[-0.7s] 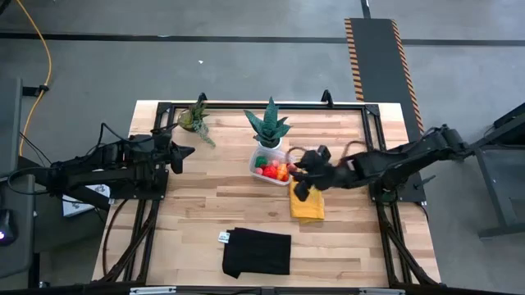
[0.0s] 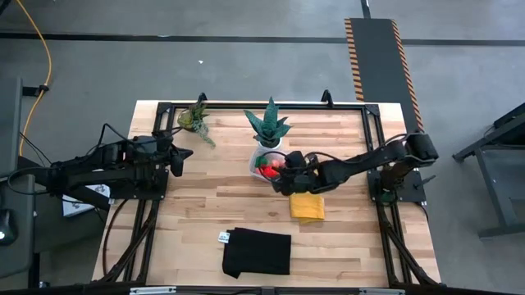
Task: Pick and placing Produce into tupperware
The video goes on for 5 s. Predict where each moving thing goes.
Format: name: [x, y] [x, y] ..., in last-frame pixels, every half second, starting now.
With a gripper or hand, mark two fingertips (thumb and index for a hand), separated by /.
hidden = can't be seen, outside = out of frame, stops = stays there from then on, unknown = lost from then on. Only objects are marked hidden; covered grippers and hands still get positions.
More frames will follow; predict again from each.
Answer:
robot's left gripper: [193, 152]/[193, 152] [193, 152]/[193, 152] [193, 152]/[193, 152] [181, 149]/[181, 149] [170, 140]/[170, 140] [187, 142]/[187, 142] [196, 153]/[196, 153] [204, 169]/[204, 170] [205, 179]/[205, 179] stops
robot's right gripper: [280, 167]/[285, 164] [278, 164]/[284, 162] [275, 165]/[283, 162] [274, 167]/[280, 161] [318, 157]/[316, 151] [330, 160]/[325, 156] [331, 160]/[327, 156] [331, 160]/[327, 155] [329, 161]/[324, 157] [323, 155]/[323, 146] [334, 161]/[332, 153]

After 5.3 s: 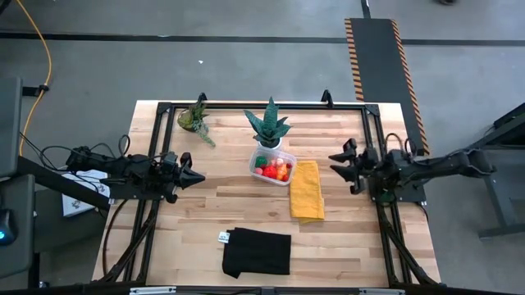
human hand: outside outside outside outside outside outside outside [0, 241]/[3, 227] [0, 230]/[7, 211] stops
robot's right gripper: [331, 164]/[329, 157] [323, 172]/[322, 165] [330, 172]/[327, 165] [333, 172]/[331, 165] [330, 169]/[329, 162] stops

